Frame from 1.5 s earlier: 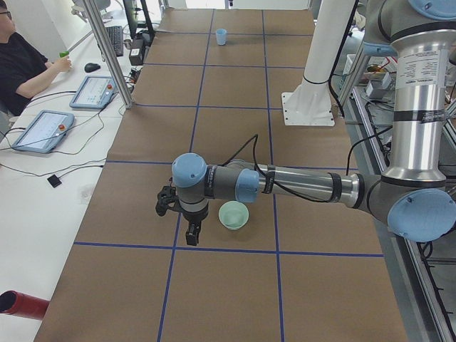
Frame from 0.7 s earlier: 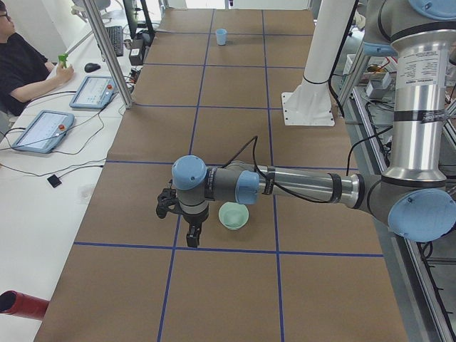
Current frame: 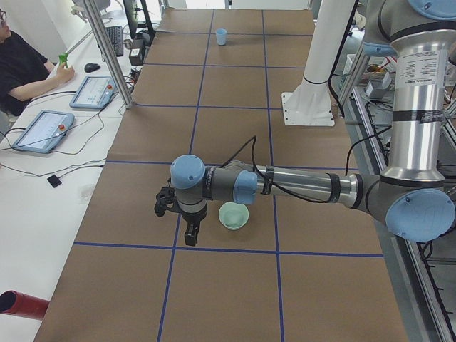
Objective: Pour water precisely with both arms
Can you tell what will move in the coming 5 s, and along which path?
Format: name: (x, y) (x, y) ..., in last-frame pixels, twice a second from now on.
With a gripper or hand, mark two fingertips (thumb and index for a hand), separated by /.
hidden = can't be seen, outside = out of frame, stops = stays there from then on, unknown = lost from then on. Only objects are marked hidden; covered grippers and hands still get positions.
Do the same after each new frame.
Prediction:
pale green bowl: (234, 215) (234, 215) (234, 215) (234, 215) hidden hidden hidden hidden (194, 97) (196, 99) (200, 101)
person's left-side hand: (63, 63)/(73, 67) (62, 63)/(72, 67) (61, 62)/(72, 66) (60, 62)/(71, 66) (60, 62)/(71, 66) (59, 62)/(70, 66) (59, 62)/(70, 66) (59, 62)/(70, 66) (59, 62)/(70, 66) (56, 64)/(66, 67) (51, 66)/(58, 69)
robot's left gripper: (194, 241)/(200, 216) (195, 245)/(199, 221) (217, 236)/(218, 214) (230, 236)/(230, 215) (232, 238)/(233, 217) (232, 232)/(232, 226) (236, 214)/(236, 213) (213, 168)/(213, 167) (199, 115)/(199, 114) (205, 103)/(205, 103) (209, 106)/(209, 105)

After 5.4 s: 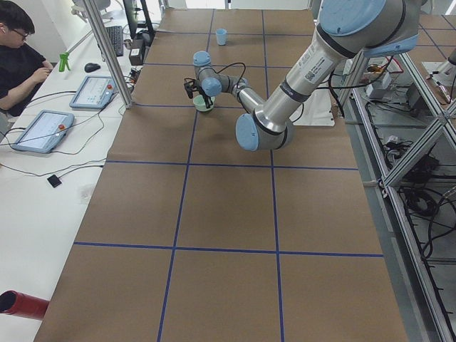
robot's left gripper: (209, 108)/(208, 107) (206, 110)/(202, 99) (198, 94)/(193, 81) (199, 94)/(195, 81) (201, 99)/(196, 86) (201, 102)/(196, 89) stops
robot's right gripper: (230, 4)/outside (229, 3)/outside outside (222, 6)/outside (232, 24)/(234, 18) (232, 35)/(234, 28) (226, 40)/(229, 33) (223, 41)/(226, 32) (221, 42)/(224, 34) stops

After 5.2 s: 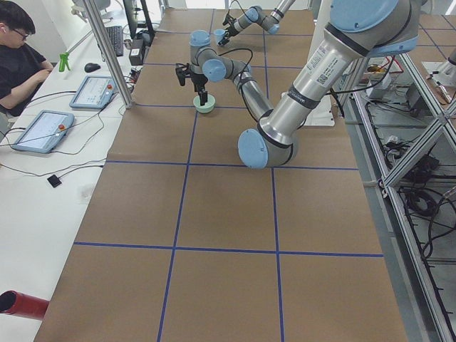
light blue cup: (220, 36) (219, 35) (216, 34) (211, 31) (205, 29) (197, 37) (196, 47) (203, 61) (206, 70) (207, 76) (207, 83)
person's left-side hand: (47, 69)/(52, 71) (47, 69)/(52, 71) (47, 68)/(51, 71) (47, 68)/(51, 71) (47, 68)/(51, 71) (47, 68)/(51, 71) (47, 68)/(51, 71) (47, 68)/(51, 71) (50, 68)/(56, 71) (55, 67)/(63, 71) (60, 67)/(69, 72)
robot's left gripper: (202, 106)/(197, 93) (202, 106)/(197, 93) (203, 106)/(198, 93) (202, 105)/(197, 92) (195, 119)/(194, 105) (185, 139)/(186, 124) (180, 147)/(182, 132) (178, 151)/(181, 136) (178, 155)/(181, 139) (178, 158)/(181, 142) (179, 159)/(181, 144)
robot's right gripper: (220, 45)/(222, 37) (219, 43)/(221, 35) (218, 42)/(220, 35) (214, 39)/(216, 33) (206, 36)/(206, 31) (197, 41)/(194, 34) (199, 57)/(194, 50) (208, 70)/(202, 64) (213, 76)/(206, 69) (219, 80)/(211, 73) (217, 87)/(208, 80)

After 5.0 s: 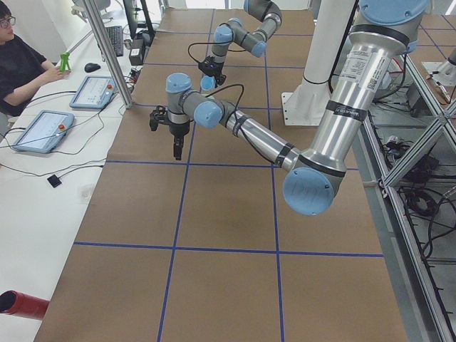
light blue cup: (207, 83) (207, 82) (206, 81) (206, 80) (206, 80) (205, 79) (205, 76) (202, 54) (202, 39) (206, 34) (210, 29)
robot's left gripper: (179, 159)/(181, 144) (178, 162)/(181, 147) (176, 166)/(180, 150) (176, 169)/(179, 153) (176, 170)/(179, 154) (175, 169)/(178, 154) (174, 168)/(177, 152) (174, 165)/(177, 149) (174, 162)/(177, 147) stops
robot's right gripper: (217, 87)/(208, 80) (215, 88)/(206, 81) (214, 84)/(204, 78) (214, 80)/(204, 74) (214, 79)/(203, 73) (213, 78)/(203, 72) (213, 79)/(203, 72) (209, 65)/(203, 56) (205, 39)/(201, 30) (209, 33)/(209, 26) (212, 36)/(212, 29)

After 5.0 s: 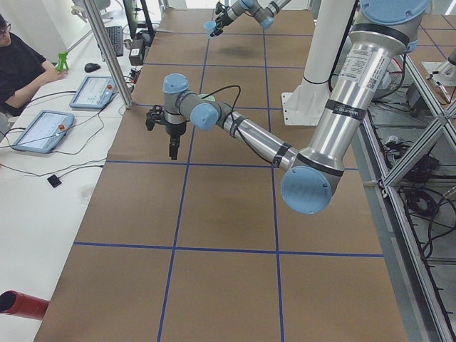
light blue cup: (210, 28) (213, 34) (216, 39) (218, 41) stops
robot's left gripper: (174, 159)/(178, 143) (174, 158)/(178, 143) (174, 159)/(178, 143) (174, 158)/(178, 142) (174, 157)/(178, 141) (176, 150)/(178, 134) (187, 121)/(186, 105) (206, 104)/(203, 91) (210, 112)/(207, 99) (209, 115)/(206, 103) (208, 116)/(206, 108)
robot's right gripper: (212, 37)/(212, 30) (216, 43)/(216, 36) (218, 46)/(218, 38) (220, 45)/(219, 36) (224, 39)/(223, 30) (221, 29)/(219, 21) (214, 16)/(211, 9) (216, 14)/(213, 7) (219, 15)/(216, 9) stops

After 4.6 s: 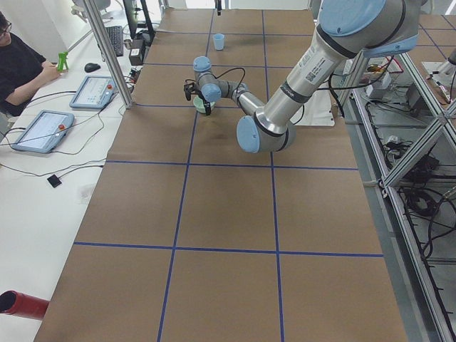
pale green bowl: (204, 103) (202, 100) (200, 96) (194, 103) (192, 124) (202, 152) (213, 180) (220, 199) stops
robot's left gripper: (208, 115)/(206, 104) (208, 115)/(207, 109) (207, 107)/(207, 107) (196, 103)/(196, 103) (194, 137)/(194, 136) (206, 181)/(206, 180) (217, 201)/(217, 201) (220, 212)/(221, 207) (211, 223)/(215, 203) (188, 209)/(195, 189) (167, 220)/(175, 197)

